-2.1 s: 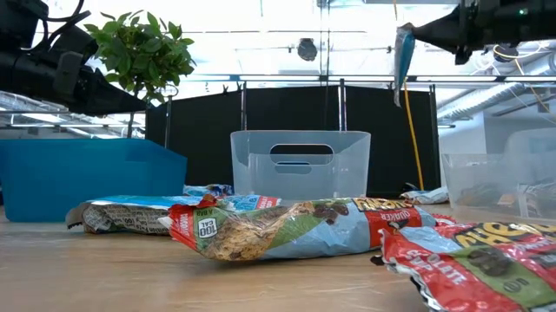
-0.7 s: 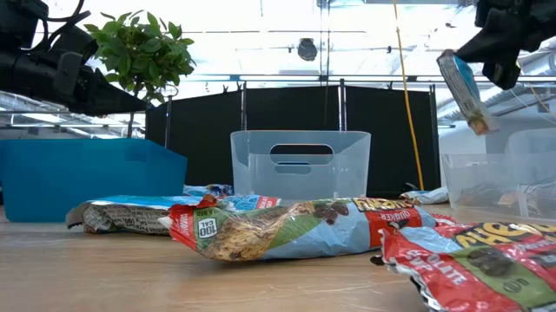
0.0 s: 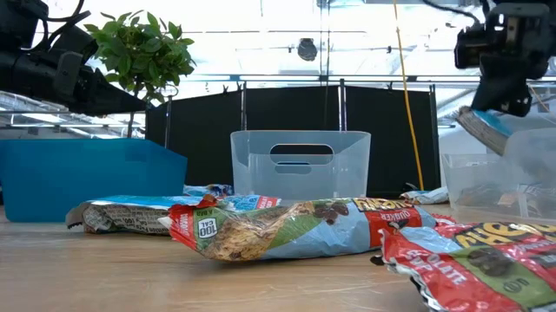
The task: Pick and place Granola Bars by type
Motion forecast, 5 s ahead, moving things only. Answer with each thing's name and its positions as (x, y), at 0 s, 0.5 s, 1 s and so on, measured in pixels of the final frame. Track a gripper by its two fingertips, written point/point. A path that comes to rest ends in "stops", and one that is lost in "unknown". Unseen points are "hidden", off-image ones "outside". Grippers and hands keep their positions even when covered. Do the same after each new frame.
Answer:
blue granola bar: (492, 136) (497, 147) (497, 154) (494, 172) (491, 191) stops
robot's right gripper: (472, 112)/(472, 112) (479, 128)/(479, 128) (483, 139)/(483, 139) (483, 139)/(483, 139) (473, 132)/(475, 139) (389, 92)/(392, 99) (383, 87)/(387, 91) (387, 90)/(392, 92) (395, 85)/(402, 86) (413, 113)/(421, 113) (403, 154)/(409, 155)

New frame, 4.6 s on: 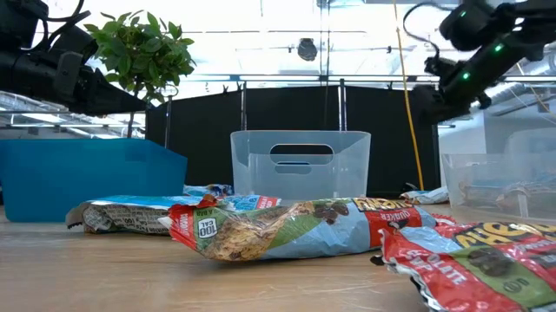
blue granola bar: (491, 191) (491, 191) (491, 191) (491, 191) (491, 191) (491, 191) (493, 191) (502, 191) (509, 192) stops
orange and green granola bar: (431, 196) (431, 196) (431, 196) (431, 196) (432, 196) (433, 197) (435, 197) (436, 197) (438, 197) (432, 193) (408, 181)
shallow clear plastic container: (502, 183) (502, 183) (502, 183) (502, 183) (502, 183) (503, 183) (504, 183) (511, 183) (516, 183) stops
robot's right gripper: (418, 122)/(426, 122) (408, 164)/(414, 165) (404, 176)/(409, 175) (413, 187)/(417, 186) (419, 194)/(423, 193) (420, 193)/(422, 193) (418, 192)/(418, 192) (429, 190)/(430, 189) (433, 191)/(433, 186) (429, 200)/(429, 196) (423, 200)/(424, 198)

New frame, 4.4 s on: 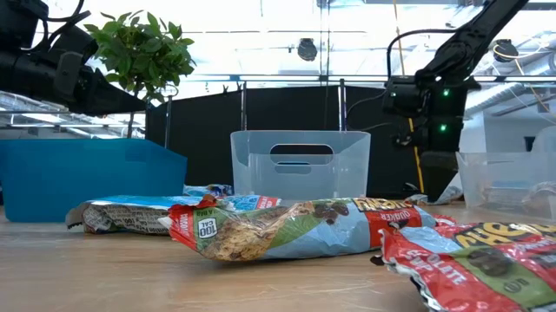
orange and green granola bar: (437, 196) (413, 183) (388, 171) (364, 159) (338, 126) (360, 99) (385, 85) (396, 75) (402, 54) (415, 76) (453, 90)
robot's right gripper: (430, 199)/(430, 195) (423, 200)/(424, 198) (412, 197)/(412, 197) (365, 153)/(365, 153) (341, 119)/(341, 119) (359, 93)/(359, 93) (388, 77)/(388, 77) (398, 68)/(398, 68) (405, 47)/(405, 47) (412, 55)/(412, 55) (436, 75)/(436, 75)

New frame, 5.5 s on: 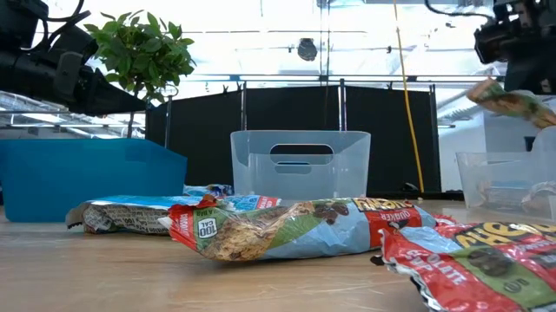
orange and green granola bar: (514, 105) (517, 107) (525, 108) (537, 108) (549, 121) (545, 121) (523, 174) (519, 179) stops
robot's right gripper: (508, 95)/(508, 95) (522, 105)/(522, 105) (532, 102)/(532, 102) (552, 100)/(552, 100) outside outside outside (516, 118)/(512, 128) (434, 114)/(436, 114) (420, 98)/(421, 100) (418, 98)/(416, 101)

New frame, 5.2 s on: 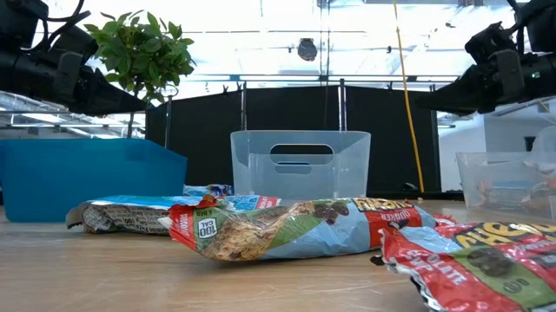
red chocolate chip granola bar: (482, 264) (482, 264) (482, 264) (482, 264) (482, 264) hidden hidden hidden hidden (387, 17) (336, 27)
robot's right gripper: (419, 99)/(417, 102) (420, 104)/(418, 107) (458, 62)/(443, 72) (488, 93)/(464, 105) outside outside outside outside (506, 111)/(506, 111) (416, 46)/(416, 46) (381, 47)/(380, 47)

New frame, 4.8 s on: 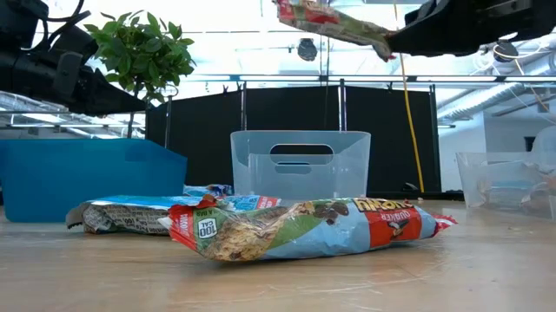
red chocolate chip granola bar: (334, 24) (337, 31) (330, 56) (323, 81) (315, 106) (307, 128) (299, 141) (297, 159) (299, 187) (294, 196) (294, 196)
robot's right gripper: (384, 46)/(384, 46) (379, 45)/(379, 45) (367, 72)/(367, 72) (358, 75)/(358, 75) (352, 98)/(352, 98) (344, 124)/(344, 124) (340, 126)/(340, 126) (336, 130)/(336, 130) (325, 114)/(325, 115) (355, 70)/(339, 78) (394, 54)/(365, 69)

